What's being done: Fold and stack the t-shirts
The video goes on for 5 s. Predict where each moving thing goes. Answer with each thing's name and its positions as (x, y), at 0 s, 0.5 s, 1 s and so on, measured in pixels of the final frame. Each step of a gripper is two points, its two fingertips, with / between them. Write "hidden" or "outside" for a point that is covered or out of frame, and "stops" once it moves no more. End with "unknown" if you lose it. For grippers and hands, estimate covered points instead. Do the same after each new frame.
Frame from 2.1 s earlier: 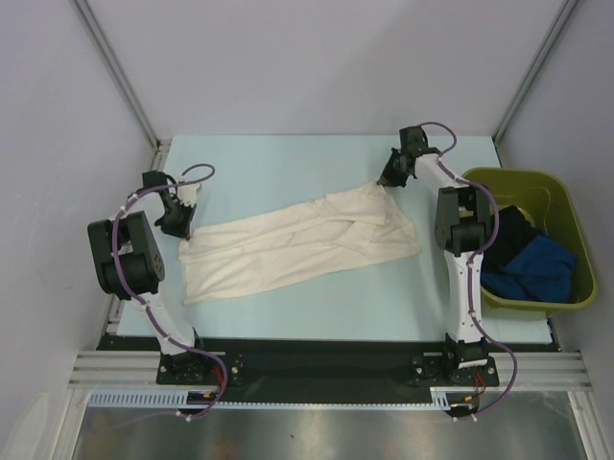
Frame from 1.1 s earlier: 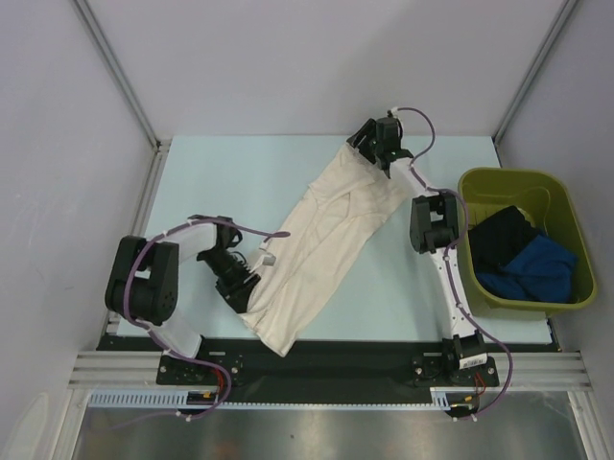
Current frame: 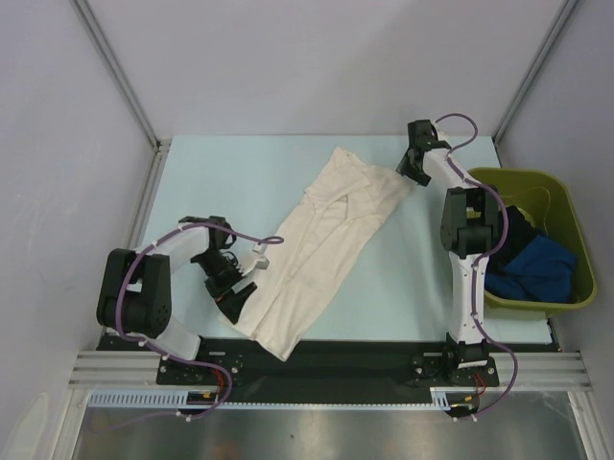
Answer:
cream t-shirt: (313, 250) (314, 249) (325, 239) (326, 239) (331, 241) (329, 242) (329, 242) (329, 242) (331, 235) (335, 208) (335, 207)
robot's left gripper: (225, 303)/(236, 322) (225, 298)/(239, 316) (245, 267)/(259, 284) (256, 293)/(262, 301) (287, 313)/(289, 323) (250, 267)/(247, 295) (268, 307)/(250, 327) (278, 313)/(264, 328) (284, 300)/(284, 300) (300, 210)/(300, 210) (300, 209)/(301, 211)
robot's right gripper: (406, 176)/(419, 183) (404, 180)/(404, 180) (391, 153)/(391, 153) (393, 128)/(407, 137) (392, 150)/(410, 159) (357, 289)/(377, 292) (336, 336)/(355, 337) (345, 341)/(350, 341) (355, 319)/(355, 319) (367, 232)/(367, 232) (369, 221)/(370, 222)

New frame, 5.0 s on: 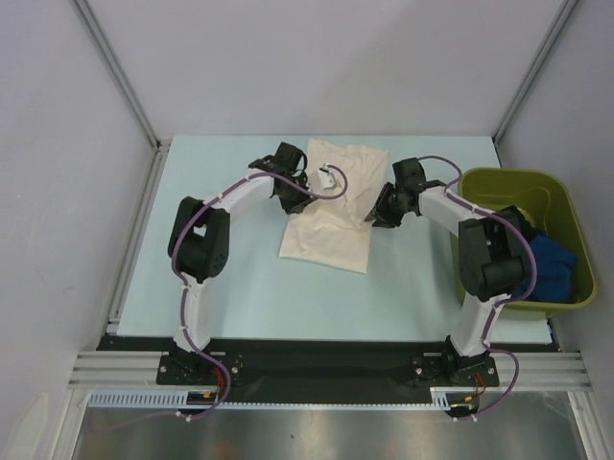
cream t-shirt: (335, 207) (335, 207) (335, 207) (335, 207) (335, 207) (335, 207) (336, 213) (337, 241) (331, 253) (332, 243) (333, 240)
robot's left gripper: (300, 206)/(301, 212) (276, 175)/(288, 188) (295, 194)/(305, 203) (286, 188)/(299, 197) (279, 204)/(293, 219) (284, 249)/(288, 269) (288, 251)/(288, 251) (275, 280)/(275, 280) (276, 255)/(276, 255) (299, 202)/(299, 202) (291, 177)/(305, 194)
robot's right gripper: (367, 220)/(373, 223) (376, 199)/(381, 201) (360, 224)/(360, 224) (374, 214)/(375, 215) (359, 245)/(374, 251) (357, 264)/(369, 270) (368, 271)/(368, 271) (364, 306)/(364, 306) (377, 275)/(377, 275) (387, 225)/(387, 225) (389, 208)/(402, 217)

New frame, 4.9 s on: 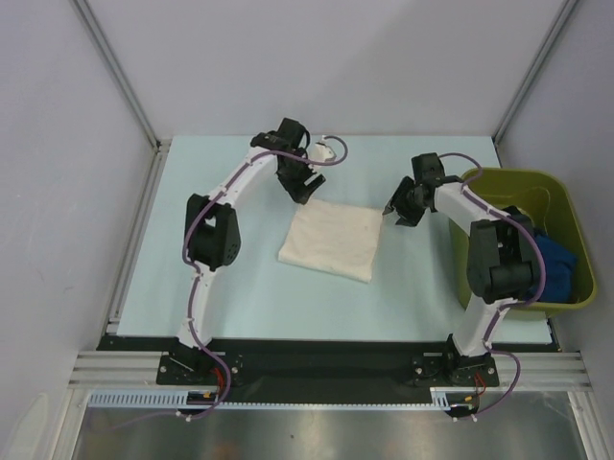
cream t-shirt: (333, 240) (333, 240) (333, 240) (331, 240) (275, 250) (189, 270) (162, 275) stops
robot's left gripper: (293, 185)/(305, 202) (279, 200)/(297, 209) (296, 219)/(309, 221) (306, 223)/(306, 223) (250, 239)/(250, 239) (155, 263)/(155, 263) (107, 234)/(135, 247) (193, 230)/(208, 239) (210, 240)/(210, 240) (217, 242)/(226, 245) (214, 219)/(239, 228)
robot's right gripper: (385, 213)/(397, 221) (377, 210)/(394, 219) (382, 235)/(401, 244) (403, 227)/(421, 237) (408, 234)/(427, 245) (403, 238)/(422, 248) (405, 236)/(424, 245) (405, 235)/(425, 244) (408, 240)/(428, 249) (409, 239)/(429, 249) (410, 237)/(435, 248)

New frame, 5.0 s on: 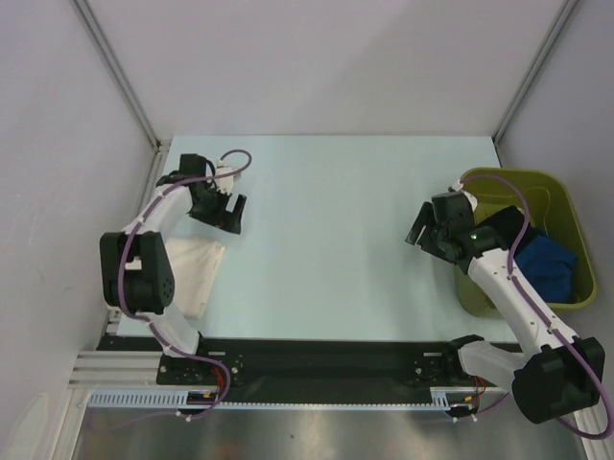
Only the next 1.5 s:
robot's left gripper: (215, 222)/(240, 232) (190, 228)/(220, 243) (180, 262)/(211, 275) unknown

